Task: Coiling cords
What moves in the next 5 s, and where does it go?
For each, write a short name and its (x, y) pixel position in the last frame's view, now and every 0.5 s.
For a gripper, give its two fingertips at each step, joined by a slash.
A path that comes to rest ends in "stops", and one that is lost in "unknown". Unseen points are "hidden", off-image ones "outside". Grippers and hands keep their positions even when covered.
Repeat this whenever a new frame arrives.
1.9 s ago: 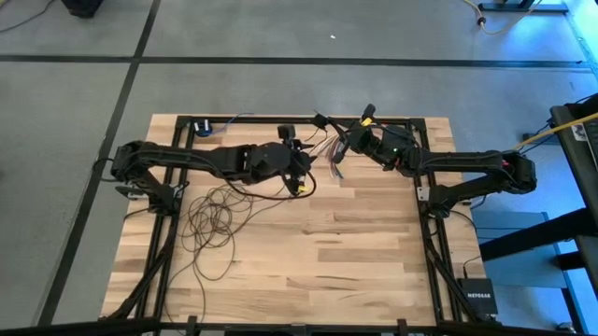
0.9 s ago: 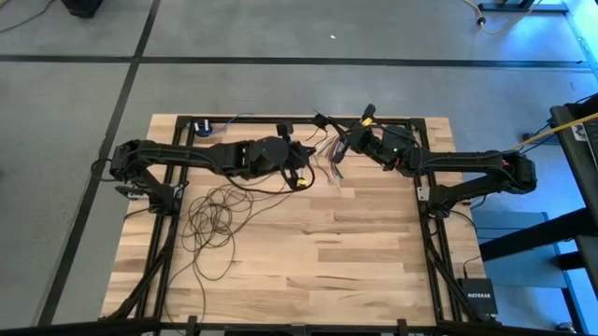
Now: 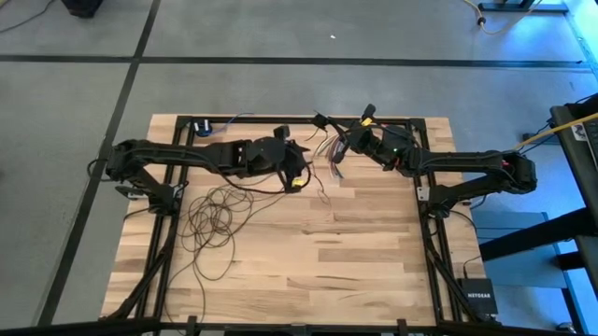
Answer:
robot's left gripper: (309, 150)/(311, 160) (314, 159)/(314, 168) (315, 165)/(315, 166) (331, 167)/(331, 167) (332, 156)/(332, 156) (338, 150)/(338, 151) (335, 147)/(335, 147) (323, 144)/(323, 144) (316, 144)/(316, 144) (308, 144)/(309, 147) (302, 160)/(302, 169)
robot's right gripper: (328, 118)/(328, 118) (328, 118)/(328, 118) (328, 118)/(328, 118) (326, 120)/(326, 119) (323, 124)/(323, 124) (323, 125)/(323, 125) (321, 128)/(321, 128) (321, 129)/(322, 128) (324, 127)/(324, 127) stops

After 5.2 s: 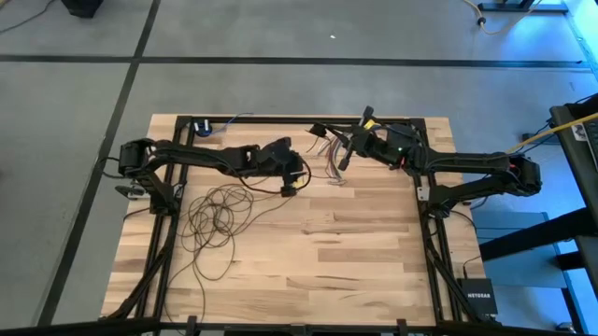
robot's left gripper: (305, 162)/(306, 171) (303, 172)/(303, 181) (314, 172)/(314, 181) (315, 169)/(316, 178) (316, 172)/(316, 176) (292, 188)/(292, 188) (272, 204)/(272, 204) (259, 217)/(259, 217) (242, 214)/(243, 214) (216, 209)/(216, 209) (208, 207)/(208, 208)
robot's right gripper: (326, 126)/(326, 126) (326, 126)/(326, 126) (326, 127)/(326, 127) (326, 127)/(326, 127) (326, 127)/(326, 127) (329, 121)/(329, 121) (330, 120)/(330, 120) (334, 116)/(334, 116) stops

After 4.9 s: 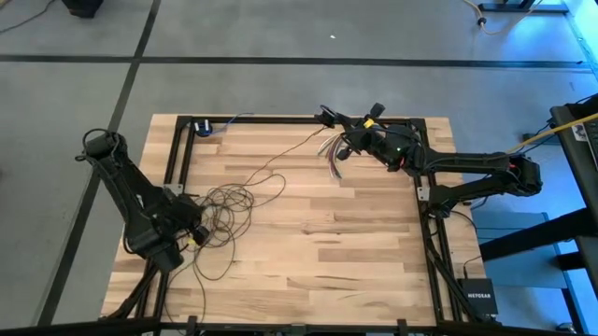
robot's left gripper: (206, 207)/(207, 207) (208, 200)/(214, 206) (235, 192)/(242, 203) (284, 158)/(288, 169) (289, 132)/(291, 145) (294, 118)/(295, 133) (307, 127)/(305, 140) (302, 118)/(302, 132) (287, 125)/(289, 138) (294, 127)/(298, 139) (295, 130)/(298, 143)
robot's right gripper: (337, 114)/(337, 114) (337, 114)/(337, 114) (333, 118)/(334, 117) (325, 131)/(325, 130) (324, 132)/(324, 132) (322, 133)/(322, 132) (317, 129)/(317, 129) (316, 130)/(316, 130) (320, 122)/(320, 122) (321, 111)/(321, 111) (316, 123)/(317, 120)

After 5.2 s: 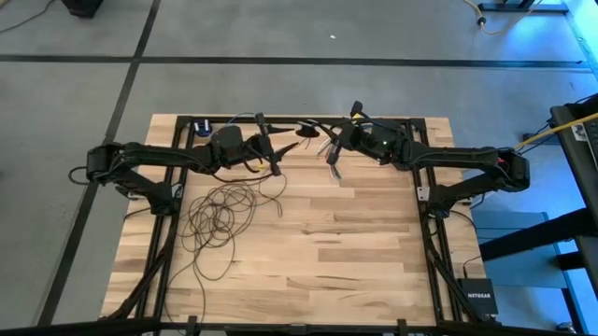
robot's left gripper: (295, 130)/(298, 142) (295, 130)/(298, 142) (295, 130)/(298, 143) (291, 125)/(295, 137) (285, 116)/(290, 125) (290, 119)/(294, 129) (289, 120)/(293, 130) (289, 121)/(293, 130) (289, 122)/(293, 132) (295, 135)/(297, 146) (305, 133)/(308, 143)
robot's right gripper: (316, 122)/(317, 120) (317, 122)/(317, 121) (316, 126)/(316, 126) (322, 131)/(325, 124) (329, 135)/(331, 128) (325, 142)/(325, 134) (326, 146)/(325, 139) (326, 142)/(326, 142) (327, 132)/(327, 131) (328, 129)/(328, 129) (326, 127)/(326, 127)

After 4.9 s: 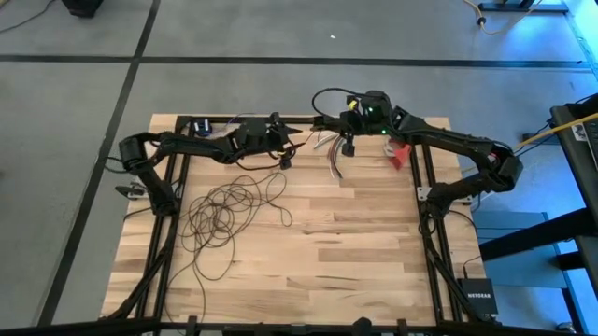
robot's left gripper: (303, 133)/(305, 143) (301, 124)/(304, 131) (299, 132)/(299, 132) (305, 138)/(305, 138) (308, 150)/(308, 150) (314, 159)/(314, 159) (316, 158)/(316, 158) (309, 158)/(309, 158) (305, 151)/(305, 154) (303, 135)/(303, 145) (307, 143)/(306, 150)
robot's right gripper: (326, 128)/(326, 128) (326, 127)/(326, 127) (328, 131)/(328, 131) (319, 152)/(319, 151) (315, 168)/(315, 167) (309, 184)/(308, 184) (304, 189)/(304, 189) (307, 178)/(306, 177) (310, 165)/(310, 164) stops

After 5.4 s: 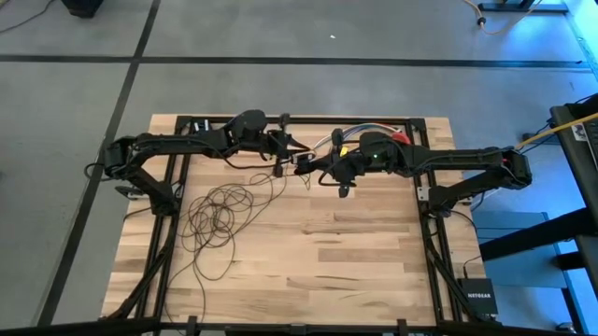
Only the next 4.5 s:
robot's left gripper: (309, 150)/(309, 151) (313, 158)/(313, 158) (292, 146)/(292, 146) (295, 154)/(295, 154) (303, 155)/(303, 156) (284, 156)/(284, 160) (288, 168)/(291, 175) (295, 170)/(297, 178) (295, 174)/(295, 175) (279, 169)/(279, 169)
robot's right gripper: (310, 165)/(310, 164) (308, 160)/(308, 159) (317, 154)/(317, 154) (319, 151)/(319, 150) (311, 163)/(311, 163) (312, 161)/(312, 160) stops

